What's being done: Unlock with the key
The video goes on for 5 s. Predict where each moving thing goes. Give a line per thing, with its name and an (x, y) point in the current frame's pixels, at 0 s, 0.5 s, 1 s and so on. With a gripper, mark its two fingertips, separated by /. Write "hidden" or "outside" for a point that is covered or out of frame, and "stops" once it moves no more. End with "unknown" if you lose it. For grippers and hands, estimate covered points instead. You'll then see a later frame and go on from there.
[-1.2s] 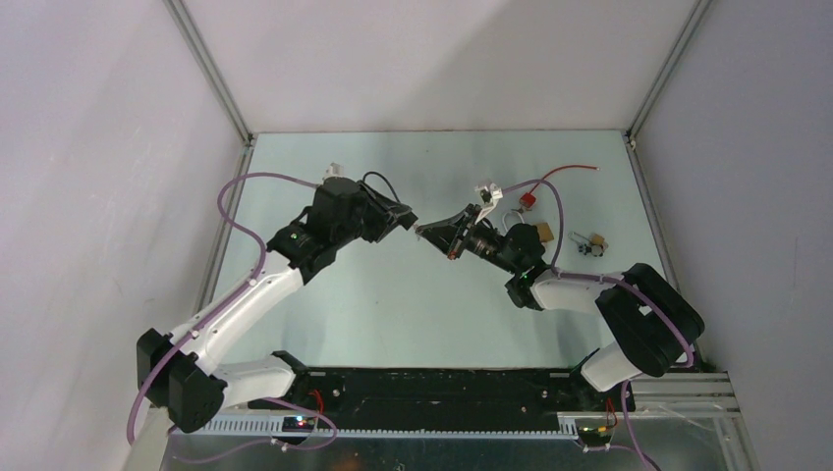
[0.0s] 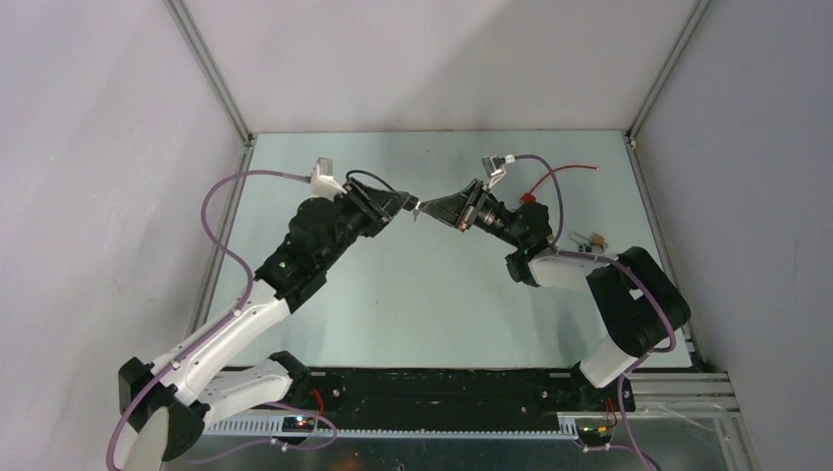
black cable lock: (387, 191) (383, 191) (380, 193) (373, 195) (380, 197) (390, 200) (392, 203) (392, 207) stops
robot's left gripper: (402, 200)/(408, 195) (397, 195)/(405, 194) (392, 197)/(399, 197) (387, 202)/(392, 199) (392, 206)/(397, 201) (408, 212)/(413, 207) (400, 215)/(413, 202) (384, 206)/(388, 199) (371, 211)/(378, 200) (382, 215)/(390, 205) (380, 200)/(380, 200)
robot's right gripper: (419, 204)/(419, 204) (413, 204)/(413, 204) (413, 203)/(411, 207) (422, 202)/(424, 202) (400, 230)/(409, 211) (401, 223)/(409, 207) (406, 222)/(409, 216) (405, 224)/(408, 218) (406, 222)/(410, 217) (403, 224)/(407, 219) (405, 232)/(408, 227)

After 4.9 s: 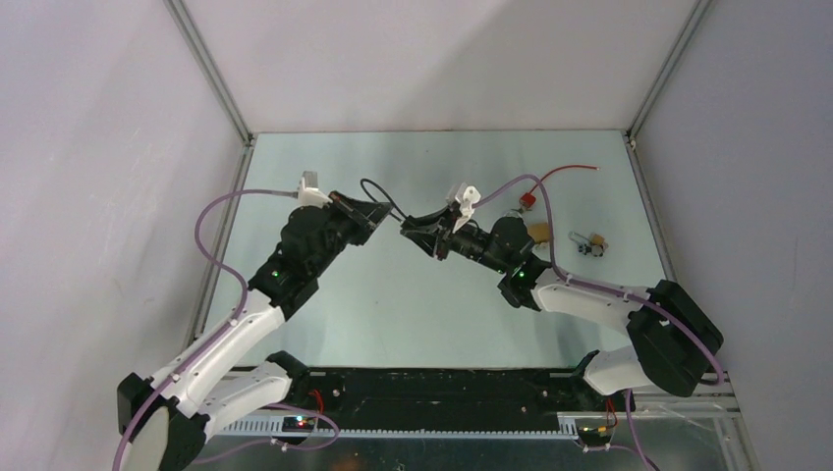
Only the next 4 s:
black cable lock: (392, 208) (407, 219) (479, 199) (482, 215) (490, 225) (497, 234) stops
small silver keys on a ring: hidden hidden hidden (500, 249) (509, 265) (517, 278) stops
robot's left gripper: (389, 204)/(389, 204) (350, 194)/(361, 183) (283, 225)/(321, 213) (252, 245)/(292, 229) (245, 248)/(286, 231) (224, 246)/(265, 227) (200, 251)/(242, 231) stops
robot's right gripper: (402, 228)/(405, 223) (422, 244)/(426, 239) (490, 220)/(495, 219) (492, 235)/(496, 237) (507, 256)/(523, 269) (553, 229)/(583, 244) (624, 244)/(666, 263) (630, 253)/(674, 275) (635, 256)/(678, 281)

